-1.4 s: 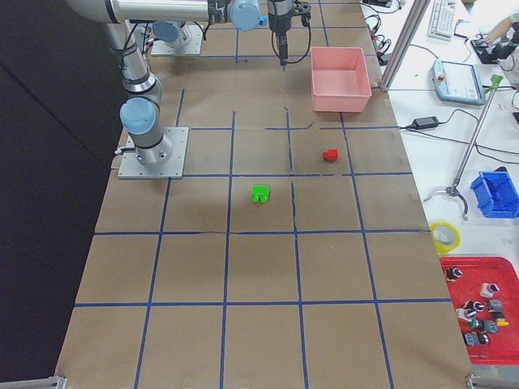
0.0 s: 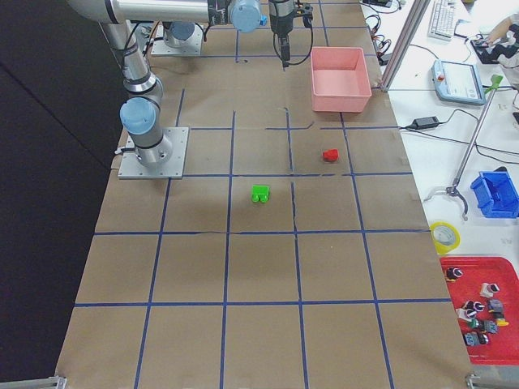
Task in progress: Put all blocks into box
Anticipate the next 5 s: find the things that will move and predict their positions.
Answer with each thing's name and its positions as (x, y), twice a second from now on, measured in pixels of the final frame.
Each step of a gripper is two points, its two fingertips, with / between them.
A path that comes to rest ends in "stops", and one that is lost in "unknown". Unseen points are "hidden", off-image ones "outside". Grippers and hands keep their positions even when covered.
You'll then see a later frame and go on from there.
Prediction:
robot's left gripper: outside outside outside outside/(254, 3) (264, 6)/(258, 13) (263, 13)/(257, 21) (263, 16)/(256, 24) stops
robot's right gripper: (284, 54)/(288, 69) (289, 81)/(294, 98) (278, 120)/(280, 139) (271, 144)/(273, 165) (270, 167)/(271, 188) (268, 176)/(268, 197) (265, 181)/(264, 202) (262, 182)/(261, 203) (261, 184)/(259, 204) stops

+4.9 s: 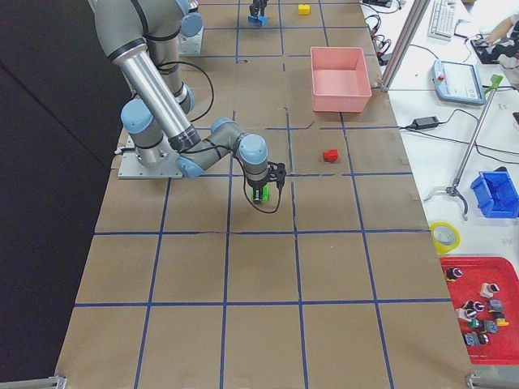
green block: (260, 193) (270, 181) (286, 147) (303, 111) (321, 74) (329, 58) (328, 69) (327, 79) hidden hidden hidden
blue block: (258, 19) (262, 12) hidden hidden hidden hidden hidden hidden hidden hidden (345, 73)
robot's left gripper: (263, 19)/(258, 24) (268, 12)/(262, 17) outside outside outside outside outside/(319, 5) (317, 7)/(320, 12) (327, 23)/(332, 29) (344, 37)/(349, 42) (346, 40)/(354, 49)
robot's right gripper: (260, 188)/(259, 202) (269, 177)/(269, 191) (296, 137)/(299, 151) (309, 94)/(316, 107) (318, 59)/(325, 72) (331, 46)/(338, 59) (330, 47)/(339, 62) (332, 47)/(342, 66) (328, 64)/(338, 82) (329, 89)/(339, 106) (325, 118)/(333, 134)

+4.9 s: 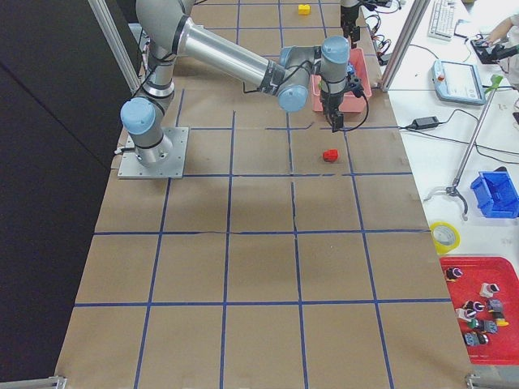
red block: (330, 155) (330, 155) (330, 155) (330, 155) (330, 155) (331, 154) (331, 152) (331, 142) (328, 113) (325, 85) hidden
robot's left gripper: (347, 41)/(354, 49) (345, 27)/(352, 37) outside/(340, 2) outside outside outside outside/(305, 4) (301, 7)/(303, 15) (301, 10)/(302, 18) (302, 12)/(303, 17) (303, 9)/(304, 14)
robot's right gripper: (327, 113)/(336, 129) (317, 135)/(323, 153) (323, 143)/(329, 160) (326, 146)/(330, 164) (330, 147)/(333, 163) (331, 149)/(334, 163) (332, 153)/(334, 159) (332, 141)/(334, 148) (320, 119)/(322, 126) (328, 80)/(328, 88) (334, 64)/(334, 71)

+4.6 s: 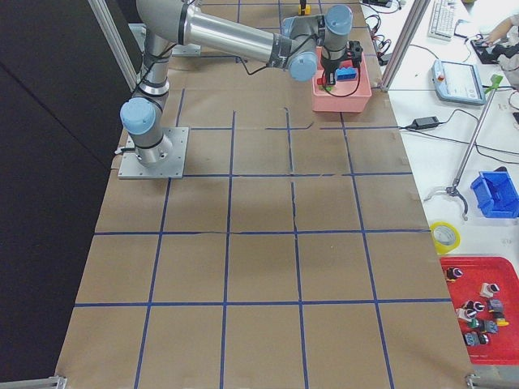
yellow block: (304, 10) hidden hidden hidden hidden hidden hidden (339, 67) (336, 66) (332, 64) (332, 64)
robot's left gripper: (302, 12)/(303, 17) (304, 8)/(305, 13) outside outside outside/(337, 2) (341, 30)/(345, 35) (341, 49)/(346, 55) (341, 42)/(348, 50) (331, 11)/(335, 20) outside outside
robot's right gripper: (329, 76)/(330, 84) (333, 64)/(333, 71) (332, 61)/(332, 73) (324, 56)/(325, 75) (307, 58)/(310, 75) (278, 51)/(281, 68) stops

